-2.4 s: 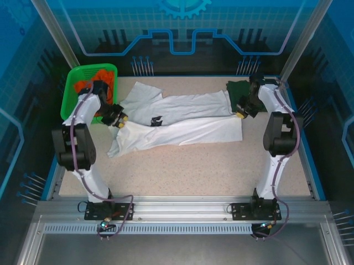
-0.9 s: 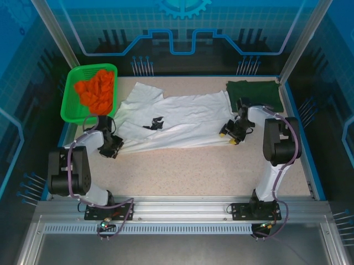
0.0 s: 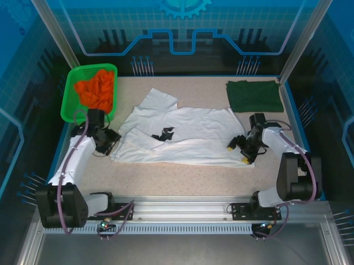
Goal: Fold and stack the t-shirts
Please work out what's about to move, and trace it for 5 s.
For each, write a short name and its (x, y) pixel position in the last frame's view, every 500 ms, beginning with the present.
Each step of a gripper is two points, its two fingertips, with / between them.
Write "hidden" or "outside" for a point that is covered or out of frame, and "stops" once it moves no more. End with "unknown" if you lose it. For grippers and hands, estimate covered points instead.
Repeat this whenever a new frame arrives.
white t-shirt: (178, 134) (178, 139) (178, 144) stops
robot's left gripper: (111, 149)/(117, 141) (132, 152)/(138, 147) (125, 164)/(131, 158) (120, 167)/(127, 157) (119, 151)/(126, 143) (120, 153)/(128, 144) (122, 154)/(127, 147) (124, 150)/(125, 149) (123, 138)/(124, 137) (128, 130)/(133, 123) (138, 148)/(144, 144)
robot's right gripper: (230, 150)/(241, 160) (231, 151)/(241, 160) (230, 159)/(241, 168) (228, 154)/(239, 162) (155, 151)/(163, 148) (140, 168)/(147, 161) (145, 172)/(151, 165) (149, 169)/(151, 168) (151, 154)/(153, 154) (159, 130)/(168, 132) (182, 140)/(191, 142)

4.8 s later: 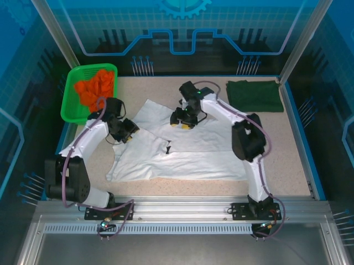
robot's left gripper: (131, 137)/(136, 132) (131, 172)/(137, 166) (119, 178)/(126, 170) (134, 169)/(141, 164) (126, 182)/(134, 175) (123, 140)/(135, 129) (146, 105)/(158, 99) (151, 102)/(160, 100) (147, 104)/(158, 103) (147, 104)/(153, 103) (149, 104)/(151, 104)
robot's right gripper: (173, 126)/(182, 128) (198, 165)/(208, 167) (203, 168)/(215, 171) (233, 164)/(243, 171) (236, 172)/(246, 182) (239, 140)/(252, 151) (245, 121)/(256, 127) (242, 117)/(250, 122) (241, 115)/(249, 120) (240, 115)/(248, 120) (243, 115)/(251, 119)

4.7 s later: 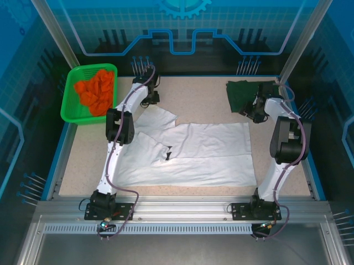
white t-shirt: (179, 151) (179, 151) (179, 151) (179, 151) (179, 151) (179, 151) (181, 153) (181, 157) (182, 161) (183, 164) (183, 164)
robot's left gripper: (149, 104)/(152, 104) (150, 104)/(150, 104) (153, 104)/(153, 104) (154, 103)/(154, 103) (154, 102)/(154, 102) (151, 98)/(152, 98) (136, 109)/(136, 109) (123, 144)/(123, 144) (122, 161)/(122, 161) (115, 180)/(122, 172) (134, 152)/(143, 147)
robot's right gripper: (242, 114)/(250, 118) (243, 115)/(250, 118) (245, 119)/(251, 122) (246, 121)/(250, 124) (246, 123)/(248, 124) (246, 123)/(246, 123) (247, 122)/(247, 122) (247, 135)/(247, 135) (248, 140)/(248, 140) (252, 149)/(253, 150) (244, 139)/(248, 145)

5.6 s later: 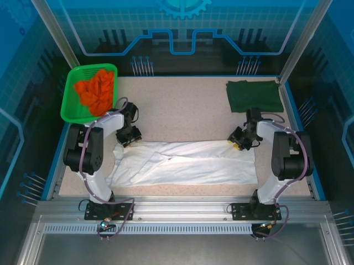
robot's left gripper: (129, 145)/(136, 142) (121, 135)/(132, 129) (141, 142)/(147, 138) (136, 147)/(142, 144) (136, 147)/(143, 144) (135, 147)/(144, 143) (135, 147)/(144, 143) stops
robot's right gripper: (230, 142)/(234, 146) (228, 131)/(235, 138) (174, 134)/(179, 134) (157, 143)/(161, 143) (154, 152)/(159, 151) (157, 149)/(163, 148) (159, 151)/(164, 149) (160, 151)/(162, 150) (163, 152)/(164, 151) (169, 158)/(170, 158) (181, 163)/(185, 159)

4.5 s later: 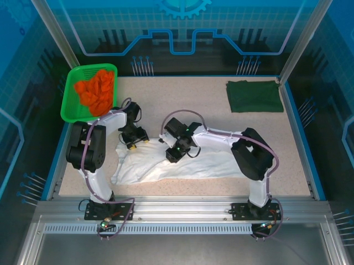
white t-shirt: (185, 159) (185, 158) (185, 158) (183, 154) (181, 151) (186, 149) (193, 145) (184, 144) (176, 144) (169, 144) (168, 143)
robot's left gripper: (135, 147)/(145, 143) (134, 144)/(145, 140) (139, 144)/(147, 140) (137, 145)/(146, 141) (145, 120)/(157, 113) (147, 138)/(155, 133) (179, 109)/(189, 104) (153, 100)/(165, 92) (156, 112)/(165, 108) (166, 97)/(174, 92) (146, 84)/(160, 73)
robot's right gripper: (170, 160)/(171, 159) (182, 159)/(187, 156) (230, 133)/(236, 137) (244, 138)/(250, 145) (226, 136)/(235, 141) (205, 163)/(214, 164) (196, 168)/(205, 171) (167, 165)/(177, 166) (161, 164)/(171, 165) (142, 157)/(152, 158) (151, 130)/(162, 132)

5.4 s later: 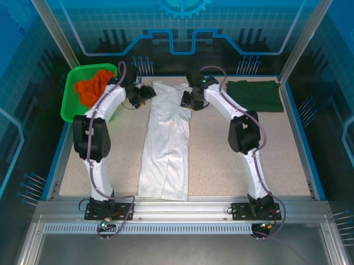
white t-shirt: (166, 142) (167, 141) (177, 131) (177, 131) (177, 131) (177, 131) (177, 131) (177, 131) (177, 131) (180, 139) (181, 140)
robot's left gripper: (145, 103)/(154, 97) (154, 120)/(164, 114) (153, 115)/(168, 106) (144, 137)/(155, 129) (144, 178)/(151, 172) (144, 183)/(151, 178) (145, 181)/(150, 177) (146, 181)/(149, 178) (148, 179)/(148, 179) (153, 195)/(154, 195) (160, 167)/(160, 167)
robot's right gripper: (183, 107)/(188, 109) (182, 108)/(185, 109) (187, 95)/(196, 100) (204, 119)/(215, 123) (198, 180)/(208, 183) (195, 184)/(203, 185) (192, 184)/(199, 185) (191, 185)/(196, 185) (195, 185)/(195, 185) (207, 196)/(207, 196) (208, 172)/(208, 172)

